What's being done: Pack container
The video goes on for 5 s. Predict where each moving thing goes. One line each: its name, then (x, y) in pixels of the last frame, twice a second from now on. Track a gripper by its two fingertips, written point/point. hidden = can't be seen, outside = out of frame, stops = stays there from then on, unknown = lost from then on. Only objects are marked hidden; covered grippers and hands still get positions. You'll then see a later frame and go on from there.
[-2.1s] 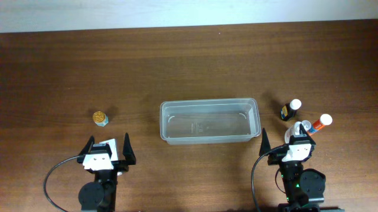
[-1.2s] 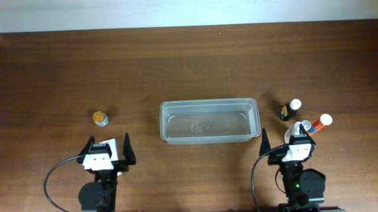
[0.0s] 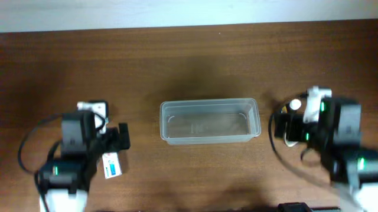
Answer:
dark bottle with white cap: (291, 110) (291, 110) (291, 110) (291, 110) (290, 110) (283, 110) (260, 108) (247, 114) (245, 120) stops
robot's left gripper: (92, 130)/(125, 127) (101, 128)/(132, 126) stops
robot's right gripper: (276, 116)/(310, 117) (287, 96)/(318, 102) (279, 104)/(304, 109) (286, 104)/(298, 106) (289, 104)/(295, 105) (291, 104)/(294, 104) (261, 96)/(265, 96) (246, 114)/(250, 114) (245, 109)/(260, 110) (297, 118)/(322, 128) (294, 131)/(315, 141)

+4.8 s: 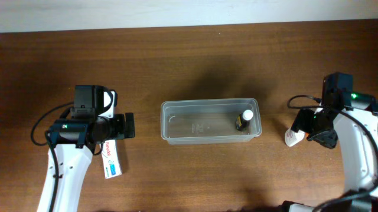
white bottle with clear cap: (297, 134) (297, 134) (297, 135) (282, 121) (254, 122) hidden hidden hidden (244, 126) stops
orange tube with white cap: (318, 125) hidden hidden (318, 125) hidden hidden (318, 125) (318, 125) (318, 125) (318, 124) (304, 117)
robot's right gripper: (295, 130)/(318, 141) (298, 131)/(309, 136) (297, 131)/(303, 134) (287, 118)/(294, 119) (249, 124)/(255, 124) (242, 126)/(248, 125) (238, 129)/(252, 128) (310, 92)/(336, 104) (316, 118)/(337, 131) (317, 124)/(323, 127) (303, 101)/(308, 102)

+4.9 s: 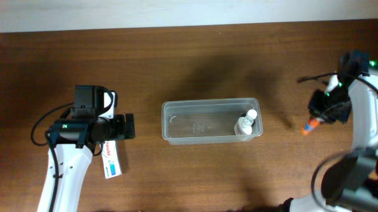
orange tube with white cap: (315, 122) (261, 97) (244, 103) (239, 111) stops
robot's left gripper: (101, 128)/(132, 125) (101, 128)/(132, 125) (101, 128)/(132, 125) (101, 128)/(132, 125) (98, 129)/(129, 125) (80, 123)/(108, 112) (92, 124)/(111, 116) (97, 122)/(106, 118) (128, 94)/(139, 93) (198, 112)/(208, 115) (210, 122)/(226, 126)
robot's right gripper: (310, 116)/(314, 118) (256, 96)/(260, 95) (240, 106)/(244, 106) (236, 111)/(247, 109) (299, 92)/(323, 100) (295, 115)/(318, 122) stops

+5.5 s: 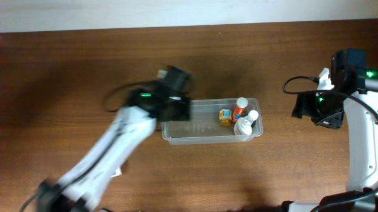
white Panadol box: (110, 158) (110, 158) (110, 158) (110, 146) (110, 135) hidden (198, 126) stops
robot's left gripper: (164, 109)/(186, 109) (91, 140)/(118, 125) (102, 167)/(127, 153) (110, 165)/(122, 159) (110, 128)/(120, 124) (177, 107)/(185, 113) (186, 116)/(197, 129) (133, 80)/(166, 89) (91, 100)/(125, 96) (89, 150)/(124, 148) (91, 166)/(126, 165)
robot's right gripper: (293, 115)/(315, 122) (293, 115)/(315, 122) (293, 115)/(315, 122) (293, 115)/(315, 122) (293, 115)/(315, 122) (293, 115)/(315, 122) (293, 115)/(315, 122) (282, 106)/(305, 110) (265, 94)/(294, 95) (280, 141)/(316, 141) (280, 157)/(315, 157)

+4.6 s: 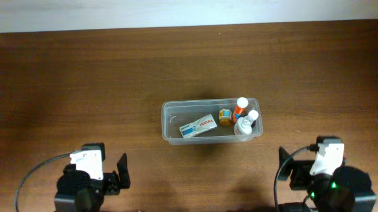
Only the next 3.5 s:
robot's left gripper: (90, 157)/(125, 156) (91, 166)/(126, 165) (91, 166)/(126, 165) (91, 167)/(126, 165) (91, 167)/(126, 165) (88, 161)/(122, 158) (91, 135)/(124, 134) (93, 135)/(126, 135)
robot's right gripper: (281, 150)/(316, 149) (280, 157)/(315, 157) (272, 138)/(304, 138) (265, 128)/(296, 127) stops

